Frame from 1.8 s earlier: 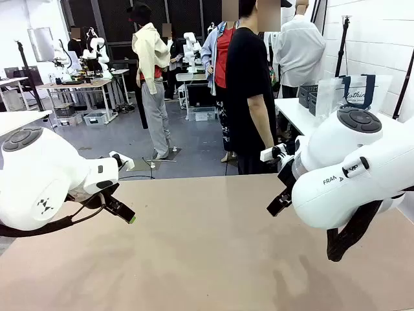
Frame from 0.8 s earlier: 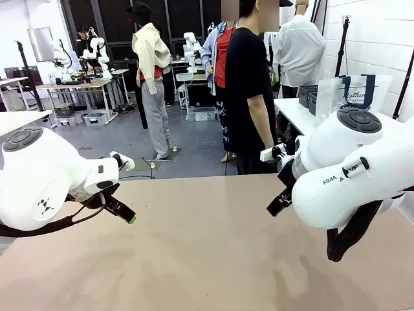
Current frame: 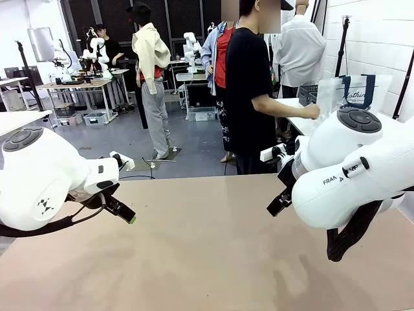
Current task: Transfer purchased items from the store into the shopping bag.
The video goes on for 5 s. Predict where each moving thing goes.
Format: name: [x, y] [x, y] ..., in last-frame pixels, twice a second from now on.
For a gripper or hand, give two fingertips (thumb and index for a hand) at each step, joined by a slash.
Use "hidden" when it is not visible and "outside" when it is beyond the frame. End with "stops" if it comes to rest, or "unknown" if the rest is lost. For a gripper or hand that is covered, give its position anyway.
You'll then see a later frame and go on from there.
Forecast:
translucent shopping bag with navy handles: [352, 105] [352, 105] [334, 101] [316, 98] [288, 111] [235, 150] [215, 173] [205, 183] stops
hand on the left: [316, 106]/[320, 110] [320, 101]/[323, 104] [305, 98]/[309, 103] [288, 97]/[293, 102] [260, 108]/[267, 110] [218, 125]/[219, 134] [204, 145]/[205, 154] [195, 156]/[196, 166] [193, 151]/[193, 161] [193, 146]/[193, 156] outside
hand on the right: outside outside outside [287, 106]/[292, 111] outside [246, 165]/[251, 182] [239, 182]/[242, 197] [233, 193]/[235, 208] [248, 171]/[252, 182] [264, 153]/[269, 162] [271, 155]/[277, 163]
robot's left gripper: [133, 222]/[113, 209] [133, 222]/[113, 209] [133, 222]/[113, 209] [133, 222]/[113, 209] [133, 222]/[113, 209] [133, 222]/[113, 209] [133, 222]/[113, 209] [133, 222]/[113, 209] [133, 222]/[113, 209] [141, 224]/[121, 211] [144, 205]/[124, 199]
robot's right gripper: [293, 199]/[272, 214] [293, 199]/[272, 214] [293, 199]/[272, 214] [293, 199]/[272, 214] [293, 199]/[272, 214] [293, 199]/[272, 214] [293, 199]/[272, 214] [293, 199]/[272, 214] [293, 199]/[272, 214] [292, 199]/[271, 215] [281, 185]/[258, 197]

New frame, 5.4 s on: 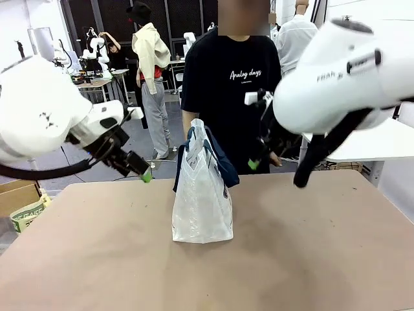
dark gray plastic basket: hidden [338, 104] [338, 104] [338, 104] [338, 104] [337, 104] [336, 104] [334, 103] [332, 107] [331, 121] [320, 140]
hand on the left: outside outside [279, 168]/[275, 178] [302, 129]/[297, 139] [323, 104]/[323, 112] [327, 105]/[331, 111] [323, 104]/[327, 110] [315, 104]/[321, 110] [306, 106]/[313, 114] [296, 113]/[302, 123] [280, 128]/[281, 140]
hand on the right: [272, 159]/[280, 165] [265, 152]/[270, 160] outside [308, 94]/[309, 101] [312, 94]/[314, 99] outside outside outside [302, 94]/[307, 100] [302, 102]/[308, 110] [294, 115]/[301, 123]
robot's left gripper: [149, 182]/[129, 176] [168, 151]/[147, 148] [171, 152]/[150, 149] [187, 134]/[159, 137] [193, 137]/[166, 141] [197, 144]/[170, 149] [196, 147]/[169, 153] [196, 153]/[174, 157] [190, 154]/[180, 157] [174, 154]/[173, 154] [156, 156]/[156, 156]
robot's right gripper: [276, 157]/[252, 168] [258, 125]/[233, 133] [260, 127]/[235, 135] [242, 124]/[215, 127] [235, 122]/[209, 124] [228, 133]/[201, 132] [225, 142]/[199, 141] [219, 148]/[198, 147] [211, 152]/[203, 151] [225, 147]/[224, 147] [248, 145]/[247, 145]

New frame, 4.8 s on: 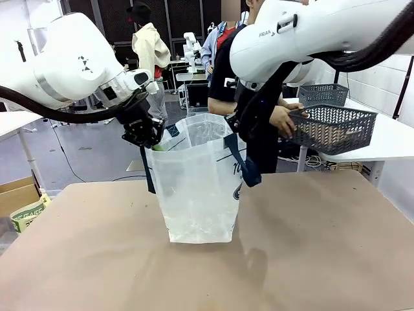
dark gray plastic basket: [330, 129] [309, 155] [310, 177] [313, 192] [318, 200] stops
brown spiral notebook: [325, 134] [303, 156] [299, 177] [299, 192] [304, 201] [305, 201] [302, 190] [289, 162] [273, 149] [262, 136] [217, 97]
small yellow item: hidden hidden hidden hidden hidden hidden hidden [313, 211] [310, 208] [297, 191] [307, 168]
black stapler: hidden hidden hidden hidden hidden hidden hidden [289, 200] [289, 200] [289, 199] [294, 179]
small red-handled tool: hidden hidden hidden [326, 199] [332, 205] stops
hand on the left: [290, 117]/[296, 129] [269, 142]/[267, 154] [269, 152]/[268, 167] [270, 155]/[267, 175] [272, 157]/[269, 179] [278, 152]/[273, 171] [284, 145]/[285, 158] [278, 138]/[287, 147] [262, 127]/[268, 135] [246, 118]/[251, 126] [197, 79]/[201, 88]
hand on the right: [301, 106]/[309, 116] [287, 126]/[292, 134] [290, 140]/[289, 150] [293, 150]/[287, 161] [297, 148]/[297, 160] [306, 153]/[316, 163] [312, 170]/[323, 178] [304, 162]/[315, 168] [302, 206]/[315, 209] [286, 191]/[293, 198] [293, 174]/[301, 178]
robot's left gripper: [161, 155]/[161, 155] [153, 159]/[153, 159] [148, 158]/[148, 158] stops
robot's right gripper: [240, 145]/[239, 146] [256, 147]/[255, 147] [257, 153]/[256, 153] [256, 151]/[255, 151] stops

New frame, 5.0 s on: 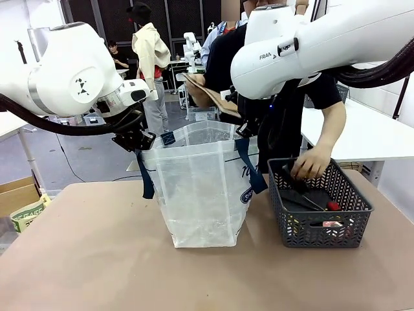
brown spiral notebook: [217, 97] [202, 124] [202, 161] [201, 206] stops
small yellow item: [307, 168] [293, 128] hidden [234, 89] [191, 128] [219, 198] stops
black stapler: [294, 179] hidden hidden [224, 85] [186, 139] [205, 204] stops
small red-handled tool: [333, 207] [333, 207] [333, 207] [333, 207] [333, 207] [333, 207] [333, 207] [331, 207] [329, 207] [323, 179] [313, 146]
yellow-handled screwdriver: [322, 209] [322, 209] [322, 209] [322, 209] [322, 209] [322, 209] [322, 209] [322, 208] [320, 207] [319, 187] [306, 152]
black scissors: [307, 222] [307, 222] [307, 222] [307, 222] [307, 222] [307, 222] [307, 222] [307, 221] [307, 220] [305, 198] [283, 152]
packaged roll of tape: [333, 227] [333, 227] [333, 227] [333, 227] [333, 227] [333, 227] [333, 227] [332, 226] [329, 226] [304, 227] [298, 227]
hand on the left: [197, 79]/[201, 88] [190, 101]/[183, 102] [194, 123]/[181, 125] [183, 102]/[169, 117] [171, 94]/[164, 106] [194, 98]/[190, 109] [266, 141]/[259, 151] [308, 202]/[296, 209] [310, 211]/[301, 216] [302, 187]/[296, 196] [281, 142]/[276, 150]
hand on the right: [293, 174]/[301, 178] [287, 130]/[288, 138] [265, 107]/[263, 116] [228, 93]/[226, 102] [186, 128]/[193, 143] [186, 137]/[197, 143] outside [316, 205]/[337, 208] [315, 204]/[337, 210] [313, 179]/[330, 188] [304, 143]/[315, 155]

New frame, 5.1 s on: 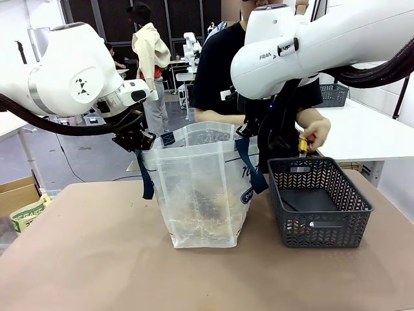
small yellow item: [221, 200] [221, 200] [222, 201] [224, 202] [224, 204] [221, 227] stops
small red-handled tool: [310, 139] hidden [206, 154] [202, 209] [202, 213] stops
yellow-handled screwdriver: [303, 144] hidden [199, 157] [192, 212] stops
black scissors: [278, 142] [208, 108] [180, 113] [188, 153] [207, 228] stops
packaged roll of tape: [298, 227] [298, 227] [298, 227] [298, 227] [298, 227] [298, 227] [298, 227] [300, 226] [306, 223] [308, 213] [296, 152]
hand on the left: [277, 133]/[272, 140] [208, 100]/[205, 111] [190, 105]/[183, 112] [199, 118]/[188, 127] [213, 139]/[197, 148] [213, 81]/[213, 91] [265, 130]/[260, 138] [296, 168]/[288, 173] [295, 189]/[287, 192] [298, 198]/[289, 207] [293, 153]/[292, 165]
hand on the right: [302, 136]/[311, 148] outside [203, 119]/[205, 134] [208, 114]/[203, 130] [227, 82]/[220, 104] [284, 132]/[292, 144] [294, 177]/[304, 186] [301, 206]/[311, 214] [301, 209]/[313, 219] [305, 206]/[315, 218] [296, 146]/[304, 162]

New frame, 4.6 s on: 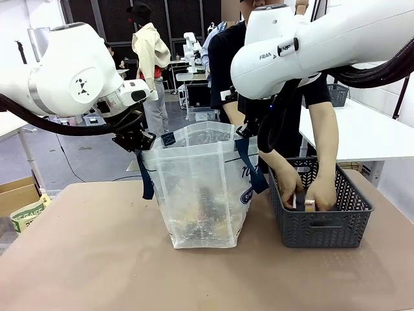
packaged roll of tape: [306, 205] [294, 139] hidden hidden [217, 87] [206, 92] [193, 107] [188, 135] [191, 172] [188, 222] [188, 222]
thin black pen: [289, 203] hidden hidden hidden [294, 196] hidden hidden [204, 119] hidden hidden hidden
hand on the left: [301, 191]/[291, 207] [291, 144]/[293, 154] [280, 125]/[282, 133] [257, 117]/[260, 125] [220, 97]/[223, 104] [200, 92]/[200, 101] [188, 99]/[182, 111] [189, 122]/[174, 134] [198, 123]/[185, 131] [201, 87]/[206, 95] [195, 142]/[192, 151]
hand on the right: [307, 201]/[317, 211] [294, 132]/[300, 149] [282, 123]/[286, 135] [289, 149]/[295, 155] [290, 182]/[297, 189] outside outside [199, 122]/[209, 131] [209, 118]/[214, 127] [225, 74]/[212, 87] [278, 159]/[284, 169]

